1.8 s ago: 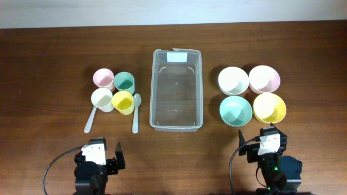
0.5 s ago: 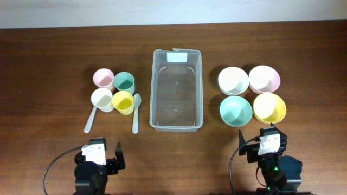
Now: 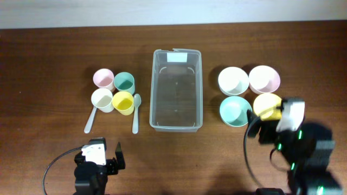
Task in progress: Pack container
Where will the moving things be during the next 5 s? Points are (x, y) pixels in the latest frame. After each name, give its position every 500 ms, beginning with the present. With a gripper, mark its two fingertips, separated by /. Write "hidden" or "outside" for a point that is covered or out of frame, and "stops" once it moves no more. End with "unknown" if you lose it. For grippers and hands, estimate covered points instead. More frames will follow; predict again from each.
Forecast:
yellow bowl: (269, 108) (269, 108) (269, 108) (269, 108) (258, 98) (245, 87) (217, 71) (179, 57) (173, 67) (173, 75) (175, 79)
robot's right gripper: (248, 110)/(280, 108) (262, 84)/(291, 89) (278, 99)/(299, 110) (274, 113)/(286, 119) (278, 115)/(280, 117) (281, 109)/(281, 110) (222, 70)/(222, 70) (185, 62)/(185, 62) (185, 65)/(185, 65) (184, 62)/(188, 63) (262, 65)/(277, 72)

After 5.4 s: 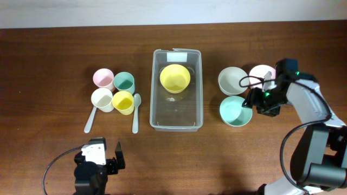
teal bowl: (236, 111) (236, 111) (231, 98) (200, 77) (170, 72) (175, 76) stops
pink bowl: (265, 79) (265, 79) (265, 79) (265, 79) (265, 79) (265, 79) (265, 79) (265, 79) (270, 79) (255, 61) (199, 61)
robot's right gripper: (243, 105)/(256, 110) (246, 115)/(247, 115) (238, 116)/(238, 116) (205, 71)/(205, 71) (185, 70)/(185, 70) (189, 63)/(195, 64) (278, 59)/(292, 68) (273, 81)/(282, 87) (280, 88)/(280, 88) (279, 78)/(279, 78) (195, 59)/(195, 59)

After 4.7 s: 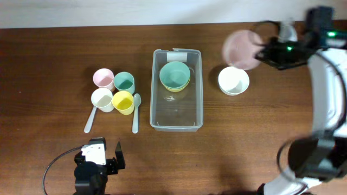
pink bowl: (242, 50) (171, 69) (174, 75) stops
white bowl: (234, 81) (234, 81) (234, 81) (234, 81) (231, 80) (223, 64) (180, 67) (175, 73) stops
robot's right gripper: (252, 55)/(252, 55) (183, 67)/(183, 67) (194, 54)/(204, 55) (247, 70)/(258, 74) (239, 84)/(241, 85) (242, 76)/(242, 76) (190, 68)/(190, 68) (183, 67)/(189, 68) (205, 43)/(206, 43) (187, 64)/(187, 64) (199, 48)/(199, 48)

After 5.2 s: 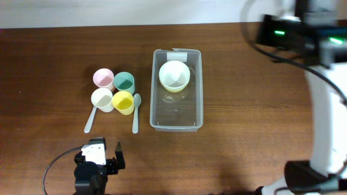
pink cup: (104, 80) (104, 80) (104, 80) (104, 80) (104, 80) (104, 78) (105, 63) (106, 49) (143, 58) (178, 85) (182, 97)
robot's left gripper: (91, 146)/(119, 143) (90, 142)/(118, 139) (108, 128)/(135, 136) (66, 75)/(97, 69) (75, 73)/(100, 66) (79, 78)/(98, 74) (91, 73)/(95, 72) (83, 53)/(83, 53) (141, 59)/(141, 59) (173, 84)/(173, 84) (180, 90)/(180, 90)
robot's right gripper: (258, 28)/(258, 28) (302, 36)/(331, 51) stops

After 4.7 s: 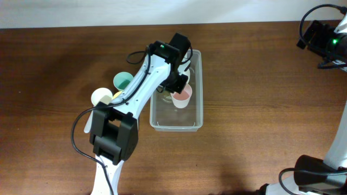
teal cup: (124, 83) (124, 83) (124, 83) (124, 83) (124, 83) (124, 82) (127, 69) (164, 81) (186, 93) (185, 97) (185, 97)
robot's left gripper: (174, 89)/(174, 89) (180, 91)/(181, 91) (173, 79)/(181, 83) (109, 57)/(121, 58) (108, 71)/(119, 73) (115, 79)/(118, 80) (113, 58)/(113, 58) (173, 78)/(173, 78) (177, 87)/(178, 87) (167, 78)/(174, 82) (92, 63)/(107, 65)

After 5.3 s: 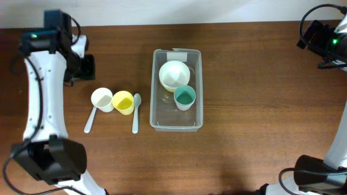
white cup: (103, 100) (103, 100) (103, 95) (115, 93) (134, 92) (153, 92) (164, 94) (164, 96) stops
robot's left gripper: (81, 79)/(95, 78) (89, 93)/(104, 92) (97, 97)/(101, 97) (88, 76)/(88, 76) (138, 70)/(139, 70) (153, 87)/(153, 87) (160, 91)/(160, 92) (159, 94)/(161, 95) (154, 81)/(163, 85) (93, 83)/(102, 83) (107, 96)/(121, 96)

